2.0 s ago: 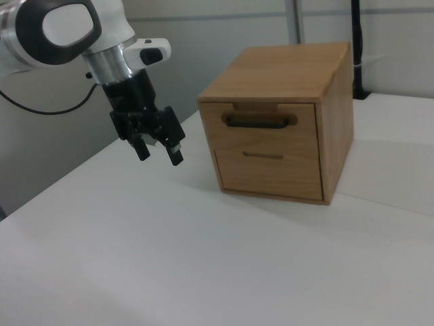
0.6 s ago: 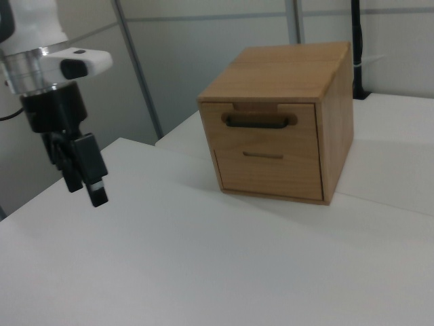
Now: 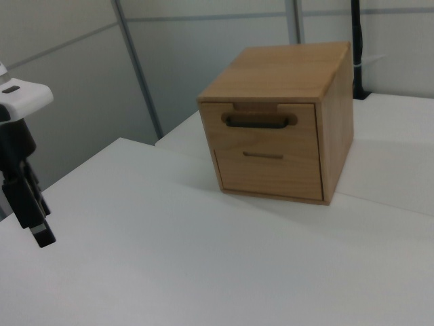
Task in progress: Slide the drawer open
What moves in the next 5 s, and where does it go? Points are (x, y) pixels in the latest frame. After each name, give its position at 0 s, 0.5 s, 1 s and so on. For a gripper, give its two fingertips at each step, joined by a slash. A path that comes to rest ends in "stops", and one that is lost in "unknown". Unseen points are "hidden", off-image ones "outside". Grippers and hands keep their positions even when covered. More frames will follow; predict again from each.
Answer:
wooden drawer with black handle: (262, 128) (262, 128) (262, 128) (262, 128) (262, 128) (262, 128) (262, 128) (261, 131) (258, 135) (255, 141) (248, 151)
gripper: (48, 242)/(45, 216) (90, 228)/(104, 190) (139, 202)/(157, 162) (189, 170)/(199, 133) (222, 151)/(229, 116) (241, 145)/(246, 112) (246, 140)/(248, 122) (248, 132)/(248, 125) (246, 133)/(247, 127) (234, 150)/(235, 144) (221, 165)/(222, 160)

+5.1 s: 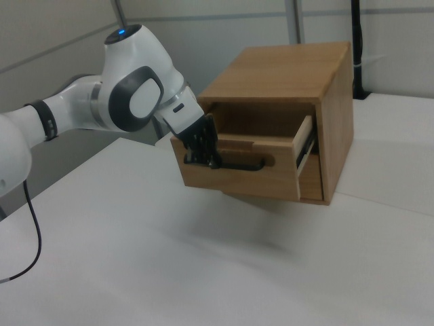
wooden drawer with black handle: (246, 153) (241, 160) (237, 166) stops
gripper: (217, 168)/(219, 162) (208, 189)/(210, 184) (205, 193)/(207, 188) (205, 188)/(210, 175) (201, 165)/(201, 138) (182, 170)/(166, 155) (177, 168)/(148, 163) (182, 174)/(152, 169) stops

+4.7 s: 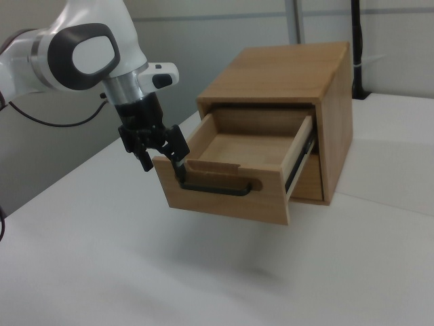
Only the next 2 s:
gripper: (182, 175)/(152, 170) (181, 175)/(151, 169) (172, 171)/(142, 167) (169, 171)/(139, 166) (168, 171)/(137, 166)

